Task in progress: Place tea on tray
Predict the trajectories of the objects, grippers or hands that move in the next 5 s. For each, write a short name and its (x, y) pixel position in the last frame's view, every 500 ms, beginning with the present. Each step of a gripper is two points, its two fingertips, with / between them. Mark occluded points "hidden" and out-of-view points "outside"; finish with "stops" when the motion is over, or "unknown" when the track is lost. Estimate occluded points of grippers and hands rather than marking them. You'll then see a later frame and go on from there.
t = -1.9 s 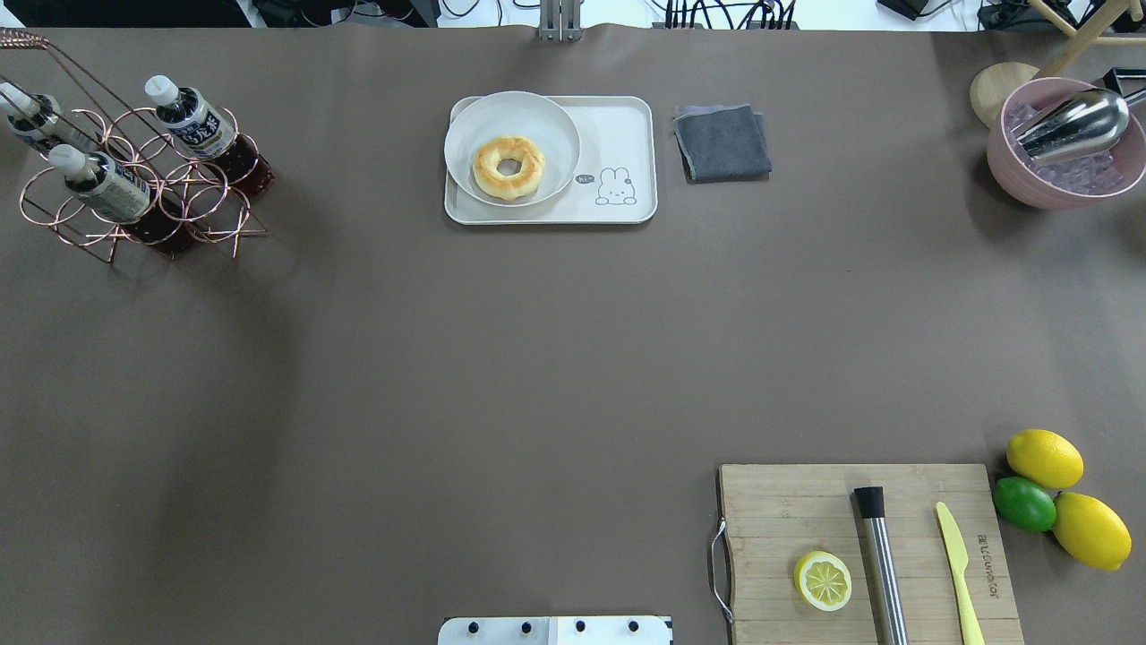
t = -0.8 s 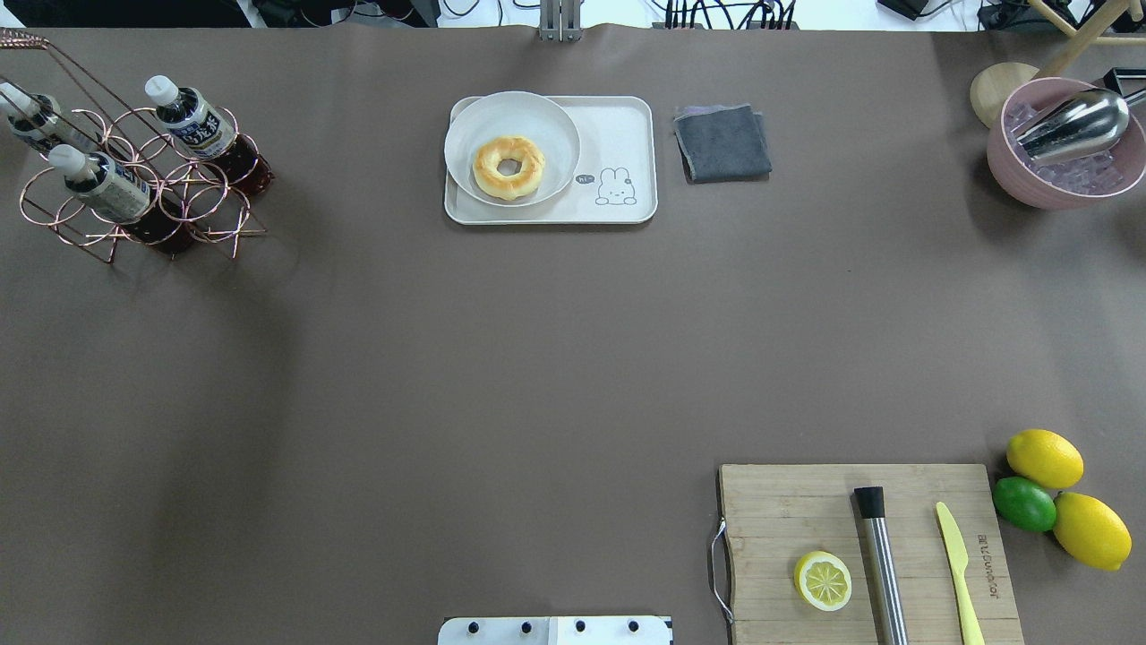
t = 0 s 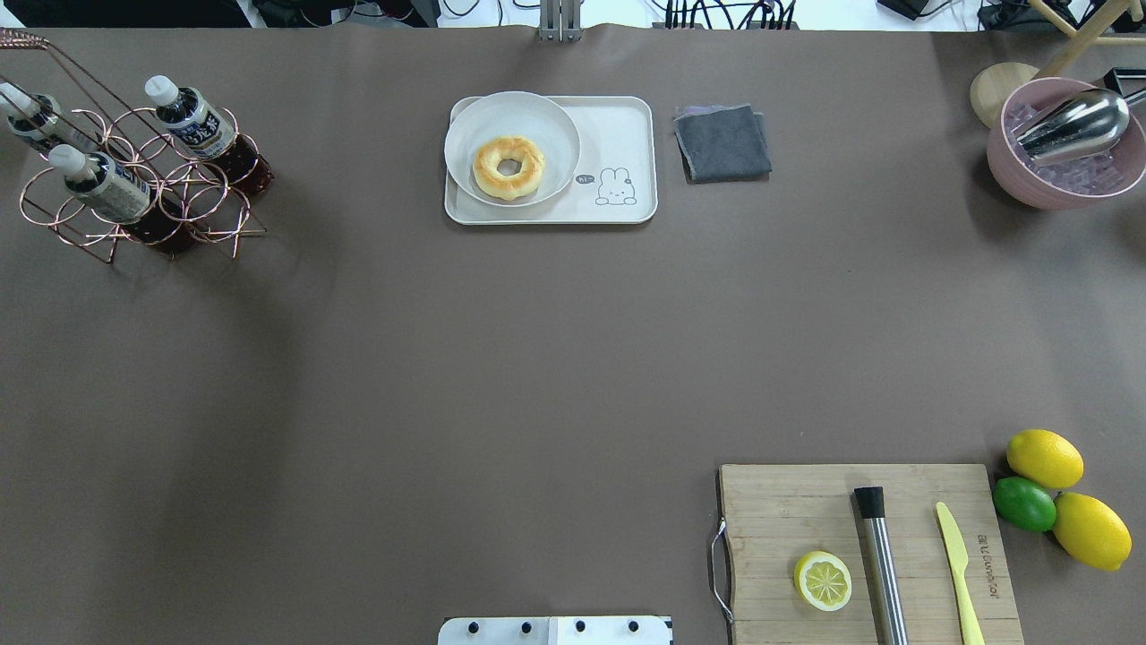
robot's left gripper: outside outside outside outside outside outside/(60, 182) (25, 174)/(98, 180) (34, 172)/(106, 180) (47, 167)/(113, 174) (59, 171)/(108, 180) (60, 165)/(109, 174)

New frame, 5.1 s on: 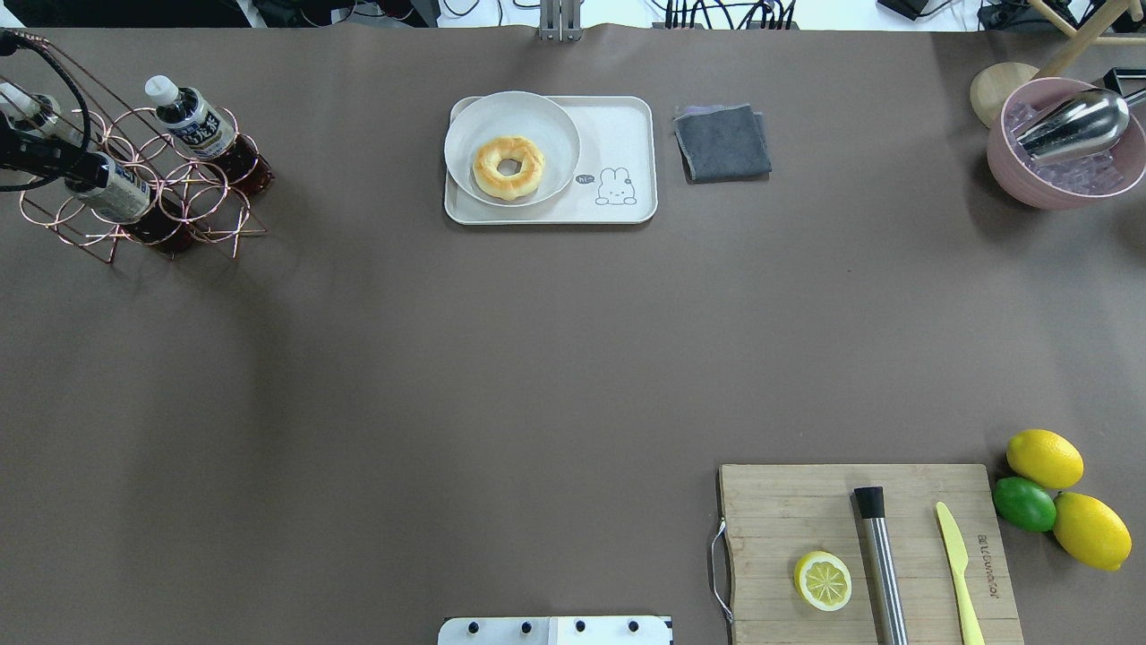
tea bottle with white cap: (127, 201) (127, 201) (123, 197) (112, 178) (82, 124) (100, 114) (204, 161) (336, 215) (439, 289) (542, 363) (555, 379)
tea bottle with white cap: (63, 140) (63, 140) (63, 140) (64, 144) (68, 157) (70, 165) (70, 165) hidden hidden (70, 165) (70, 165)
robot's left gripper: (59, 163)/(109, 172) (57, 159)/(106, 167) (65, 158)/(90, 162) (58, 122)/(84, 125) outside/(14, 37) outside/(30, 36) (124, 97)/(159, 97) (305, 151)/(341, 151) (463, 257)/(496, 255) (535, 326)/(566, 325) (543, 342)/(573, 341)

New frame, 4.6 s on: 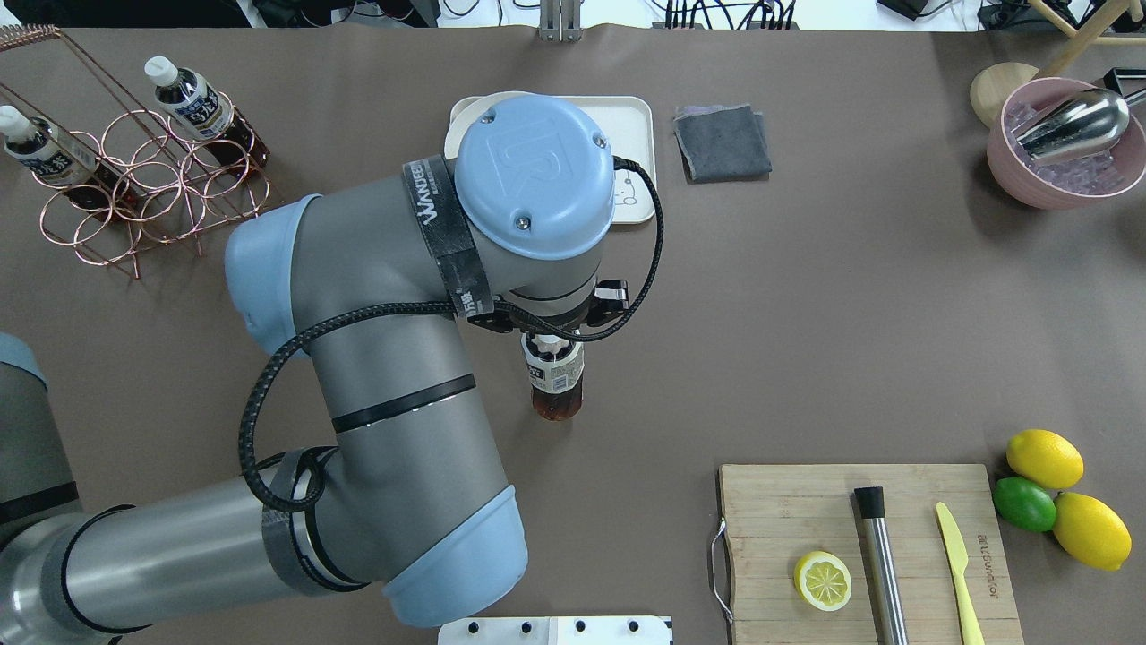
robot's left gripper: (538, 331)/(569, 329) (542, 344)/(572, 343) (537, 350)/(567, 349) (508, 333)/(595, 331) (421, 274)/(510, 276) (233, 200)/(324, 215) (161, 198)/(255, 211) outside/(85, 199) outside outside outside
robot's right gripper: outside outside outside outside outside outside outside outside (1061, 188)/(1134, 180) (860, 189)/(941, 180) (706, 228)/(792, 224)

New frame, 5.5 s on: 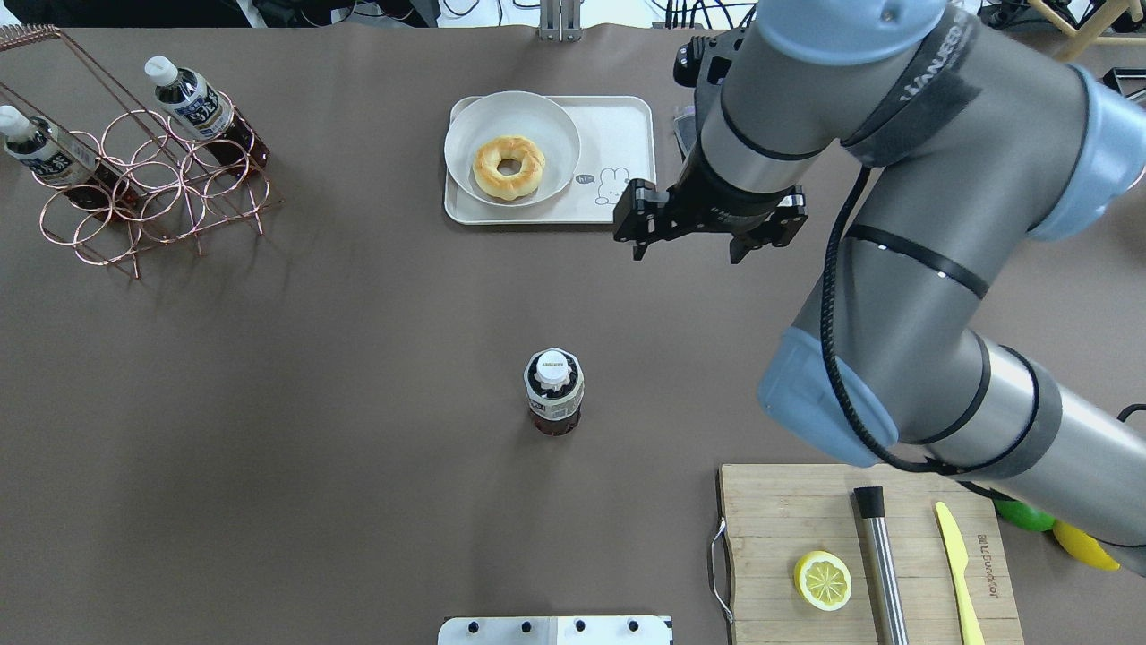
tea bottle with white cap: (555, 392) (555, 392) (555, 392) (555, 392) (555, 392) (556, 393) (557, 394) (557, 393) (568, 355) (591, 281) (615, 207)
robot's right gripper: (581, 293)/(671, 294) (527, 339)/(616, 339) (517, 347)/(605, 346) (512, 351)/(597, 349) (514, 364)/(593, 362) (526, 367)/(581, 366) (536, 361)/(572, 360) (537, 353)/(565, 352) (540, 315)/(569, 315) (577, 240)/(606, 241) (611, 144)/(639, 145)

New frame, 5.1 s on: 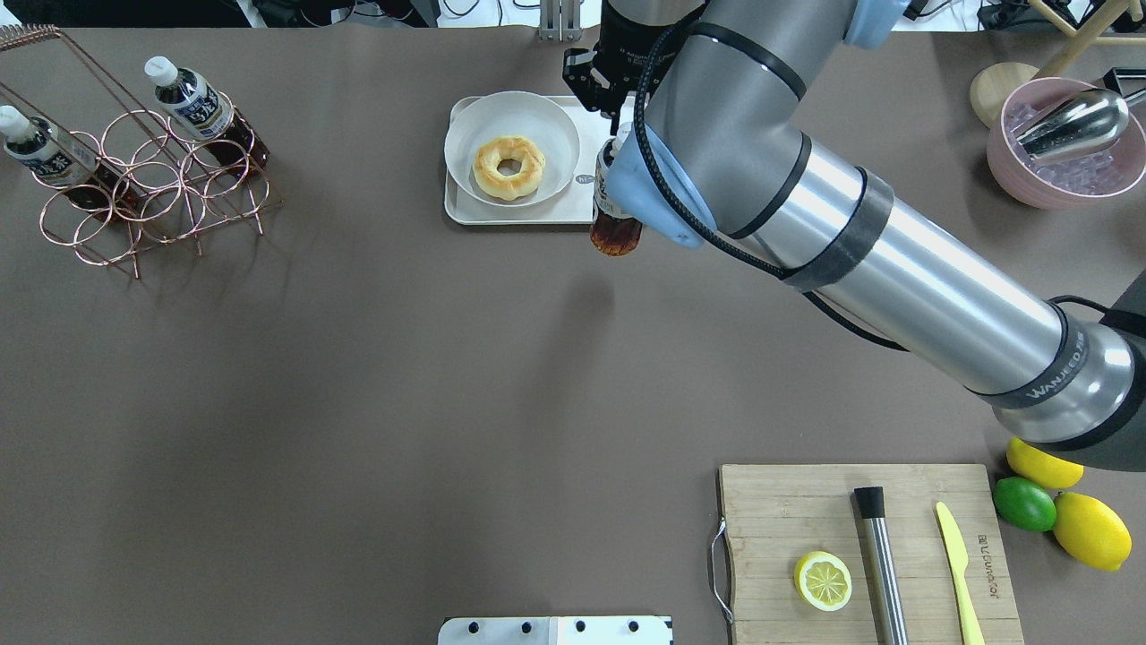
tea bottle with white cap: (620, 192) (626, 148) (627, 135) (627, 123) (626, 115) stops
robot's right gripper: (611, 125)/(639, 127) (625, 78)/(650, 80) (623, 61)/(647, 63) (620, 56)/(643, 59) (616, 60)/(640, 62) (597, 53)/(655, 58) (592, 41)/(672, 48) (704, 112)/(799, 113) (950, 165)/(1049, 146) (1144, 182)/outside outside

